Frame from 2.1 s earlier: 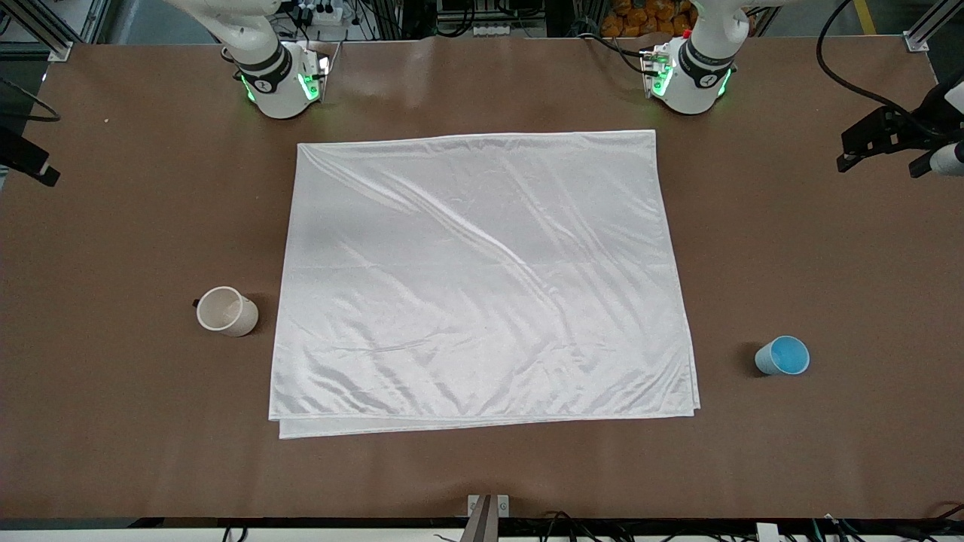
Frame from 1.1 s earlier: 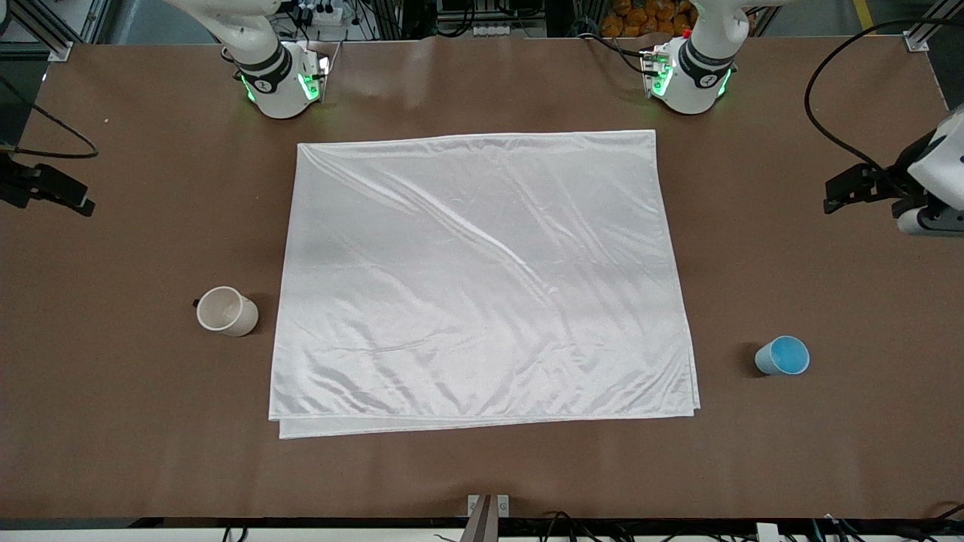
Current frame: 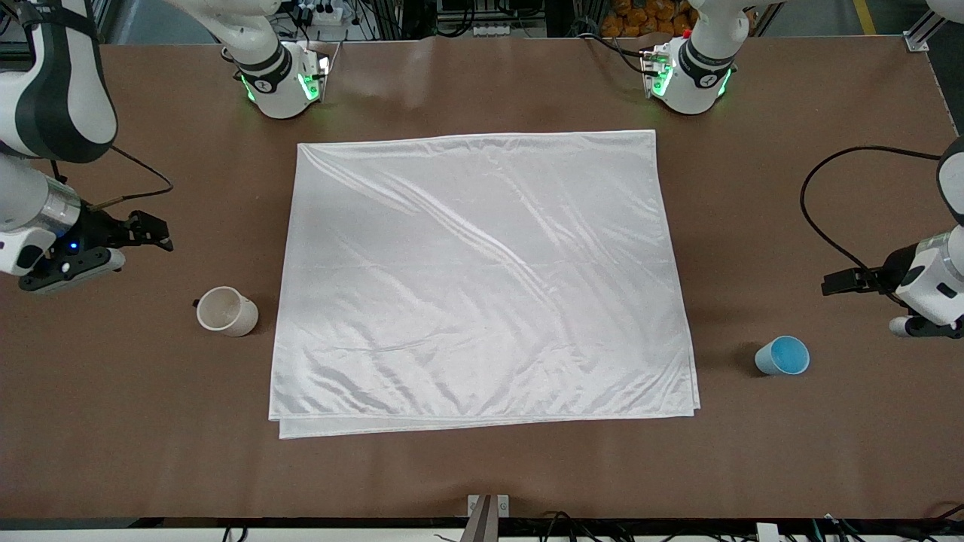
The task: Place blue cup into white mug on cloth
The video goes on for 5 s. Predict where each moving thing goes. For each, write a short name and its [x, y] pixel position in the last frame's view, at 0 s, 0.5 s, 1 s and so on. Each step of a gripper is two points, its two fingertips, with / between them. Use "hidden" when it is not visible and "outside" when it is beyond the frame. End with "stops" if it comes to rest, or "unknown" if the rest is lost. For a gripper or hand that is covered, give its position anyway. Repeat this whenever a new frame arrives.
white mug: [227, 312] [227, 312] [227, 312] [227, 312] [227, 312] [227, 312] [227, 312] [226, 313] [224, 316] [234, 315] [284, 301]
robot's left gripper: [826, 291]/[878, 289] [808, 325]/[856, 323] [809, 344]/[855, 343] [806, 350]/[851, 350] [801, 355]/[844, 355] [793, 356]/[836, 355] [798, 359]/[820, 359] [807, 361]/[808, 361] stops
robot's right gripper: [120, 265]/[168, 247] [141, 287]/[179, 257] [159, 307]/[189, 272] [164, 321]/[189, 285] [176, 333]/[197, 296] [179, 336]/[198, 299] [184, 334]/[201, 300] [197, 322]/[203, 308] [198, 319]/[201, 312] [203, 323]/[206, 315] [235, 321]/[237, 312]

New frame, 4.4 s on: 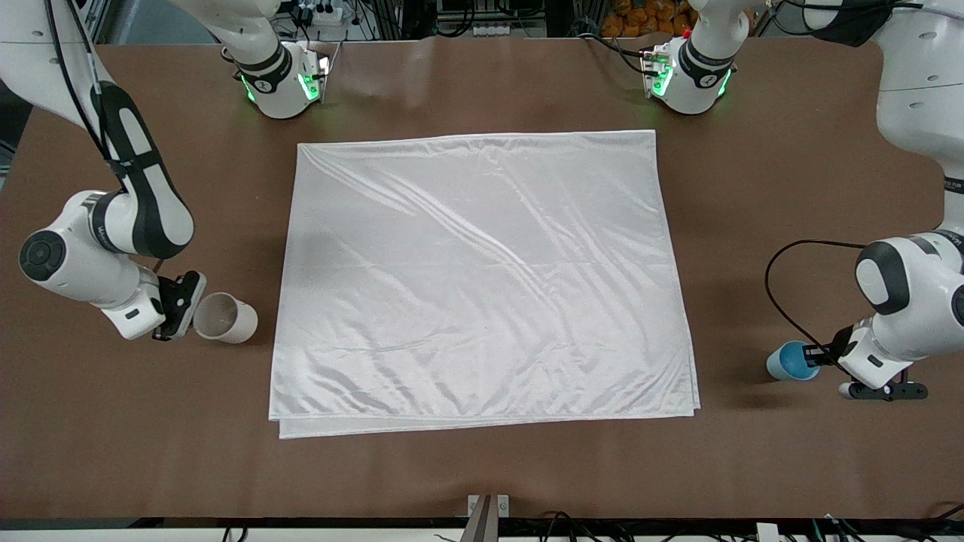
white mug: [224, 318] [275, 304] [325, 290] [375, 276] [426, 255] [448, 259] [464, 261] [471, 262] stops
blue cup: [792, 361] [782, 360] [772, 359] [762, 358] [720, 349] [664, 335] [602, 313] [577, 303] stops
robot's left gripper: [812, 363]/[814, 363] [814, 364]/[815, 364] [798, 364]/[799, 363] [780, 357]/[782, 357] [735, 346]/[737, 345] [678, 333]/[680, 332] [616, 309]/[618, 309] [594, 300]/[596, 299] stops
robot's right gripper: [198, 323]/[201, 315] [226, 322]/[229, 313] [287, 306]/[289, 298] [344, 287]/[345, 278] [398, 263]/[399, 255] [418, 270]/[420, 262] [434, 271]/[435, 263] [439, 272]/[440, 264] [447, 272]/[448, 264] [446, 277]/[448, 265] [442, 295]/[448, 259]

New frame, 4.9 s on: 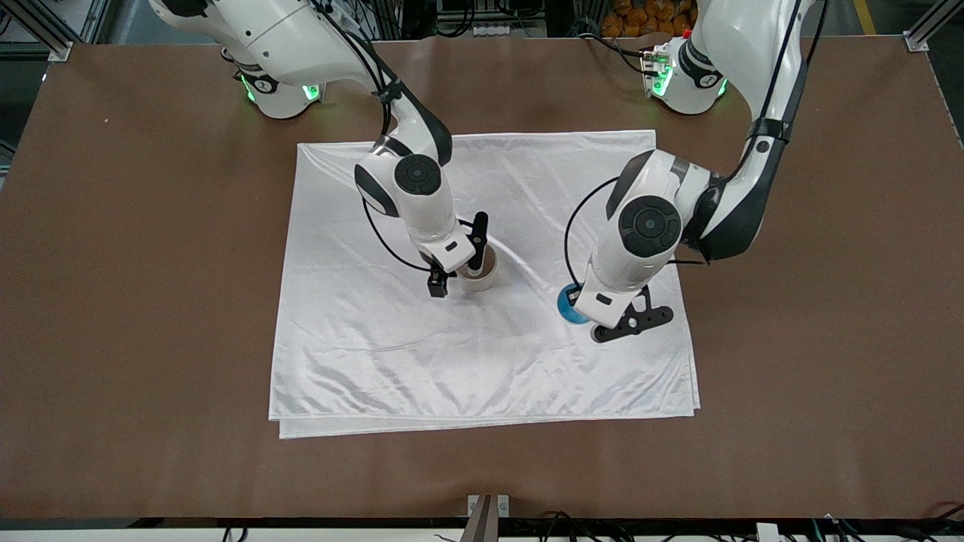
blue cup: [577, 303] [548, 292] [520, 276] [491, 261] [478, 253] [474, 254] [474, 257] [476, 261] [478, 261] stops
robot's left gripper: [593, 301]/[595, 300] [566, 288]/[567, 288] [539, 272]/[541, 272] [509, 257]/[511, 257] [491, 248]/[493, 247] [486, 250]/[488, 250] [486, 255]/[488, 255] [488, 258]/[489, 257] [479, 259]/[496, 255] [464, 260]/[503, 250] [466, 267]/[508, 257]
robot's right gripper: [443, 292]/[448, 259] [435, 299]/[442, 261] [375, 303]/[389, 261] [279, 287]/[309, 243] [130, 273]/[183, 234] [39, 256]/[107, 231] [16, 229]/[89, 221] [25, 202]/[89, 209] [36, 198]/[95, 208] [43, 210]/[100, 220] [48, 215]/[105, 225]

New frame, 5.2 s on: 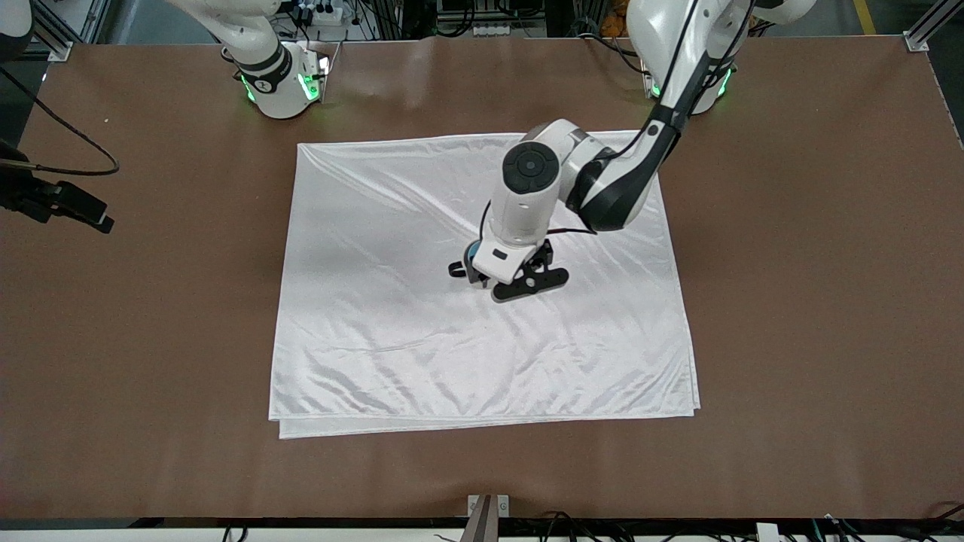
robot's left gripper: [485, 283]/[528, 272] [590, 324]/[637, 313] [691, 345]/[742, 338] [783, 330]/[840, 328] [823, 260]/[883, 257] [833, 203]/[897, 202] [846, 176]/[911, 177] [856, 171]/[919, 171] [858, 174]/[921, 174] stops

